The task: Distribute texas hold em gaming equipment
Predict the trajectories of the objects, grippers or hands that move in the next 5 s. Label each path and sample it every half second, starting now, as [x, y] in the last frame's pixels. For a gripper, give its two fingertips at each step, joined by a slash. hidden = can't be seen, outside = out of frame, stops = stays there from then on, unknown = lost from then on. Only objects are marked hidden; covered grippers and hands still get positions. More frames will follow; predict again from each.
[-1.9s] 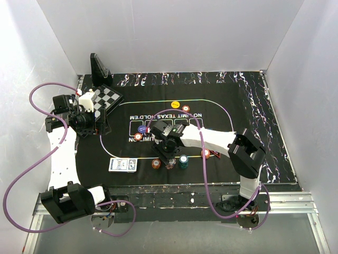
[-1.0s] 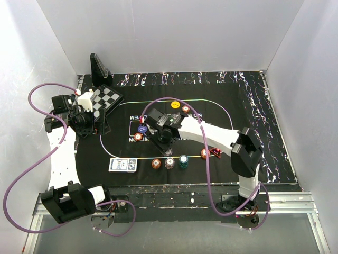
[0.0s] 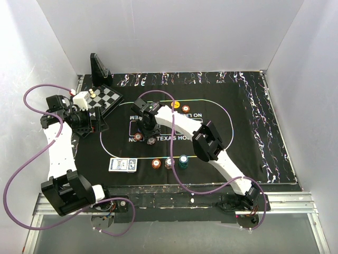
robot's right gripper: [147, 141]/[153, 139] [145, 141]/[152, 138] [145, 139]/[156, 135] [156, 137]/[161, 136] [153, 145]/[156, 144] [155, 145]/[156, 144] [152, 143]/[153, 143] [155, 145]/[158, 143] [155, 153]/[166, 145] [160, 165]/[170, 155] [164, 168]/[174, 159]

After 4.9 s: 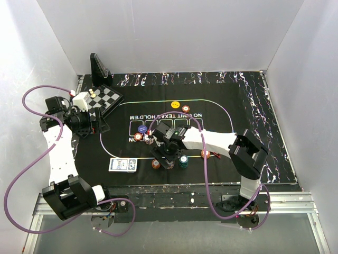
white poker chip stack: [170, 163] [170, 163] [170, 163] [170, 163] hidden hidden hidden [177, 115] stops
white poker chip: [170, 164] [170, 164] [170, 164] [170, 164] hidden [171, 147] [171, 147] [171, 147] [171, 147] hidden hidden
robot's right gripper: [164, 168]/[174, 158] [165, 167]/[173, 160] [167, 166]/[172, 161] [167, 166]/[172, 161] [165, 152]/[170, 148] [173, 115]/[179, 113] [176, 116]/[182, 114] [173, 117]/[181, 115] [175, 116]/[184, 114] [168, 138]/[178, 133] [165, 155]/[175, 148]

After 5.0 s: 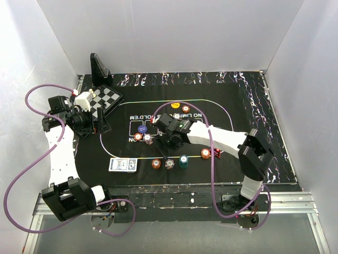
white poker chip stack: [170, 164] [170, 164] [170, 164] [170, 164] [168, 155] [192, 136] [211, 141] stops
robot's right gripper: [164, 156]/[174, 149] [163, 166]/[172, 157] [165, 167]/[172, 159] [166, 166]/[171, 161] [164, 156]/[169, 151] [189, 134]/[195, 133] [208, 140]/[215, 140] [209, 141]/[216, 142] [192, 127]/[202, 127] [169, 139]/[177, 137] [169, 144]/[176, 142]

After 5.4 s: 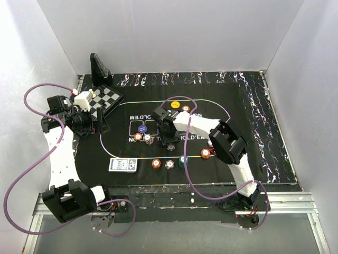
white poker chip: [171, 147] [170, 158] [169, 163] stops
white poker chip stack: [170, 165] [169, 168] [169, 171] stops
green poker chip stack: [183, 160] [183, 160] [183, 160] [183, 160] [183, 160] [183, 160] [183, 160] hidden hidden [142, 147] [139, 148]
robot's right gripper: [167, 146]/[174, 144] [167, 155]/[171, 153] [163, 155]/[170, 152] [174, 150]/[187, 146] [177, 159]/[189, 154] [178, 164]/[189, 159] [180, 163]/[187, 160] [179, 159]/[186, 156] [148, 145]/[154, 142] [139, 150]/[146, 147] [136, 150]/[142, 147]

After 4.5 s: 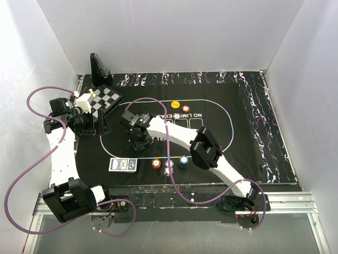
green poker chip stack: [183, 161] [183, 161] [183, 161] [183, 161] [183, 161] [183, 161] [183, 161] [183, 161] [183, 158] [186, 144] [192, 121]
robot's right gripper: [139, 150]/[145, 146] [136, 150]/[142, 147] [134, 151]/[144, 146] [142, 141]/[154, 135] [175, 163]/[189, 157] [177, 162]/[190, 158] [178, 162]/[189, 159] [179, 163]/[187, 161] [181, 162]/[188, 160] [180, 146]/[187, 144] [189, 115]/[196, 115]

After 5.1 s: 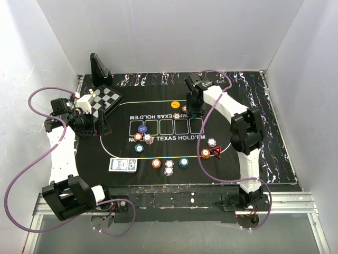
robot's right gripper: [190, 116]/[197, 116] [193, 111]/[199, 111] [191, 110]/[198, 110] [189, 109]/[200, 110] [191, 102]/[204, 103] [180, 154]/[194, 150] [175, 158]/[189, 154] [174, 160]/[188, 156] [175, 163]/[188, 159] [177, 164]/[186, 162] [179, 164]/[186, 162]

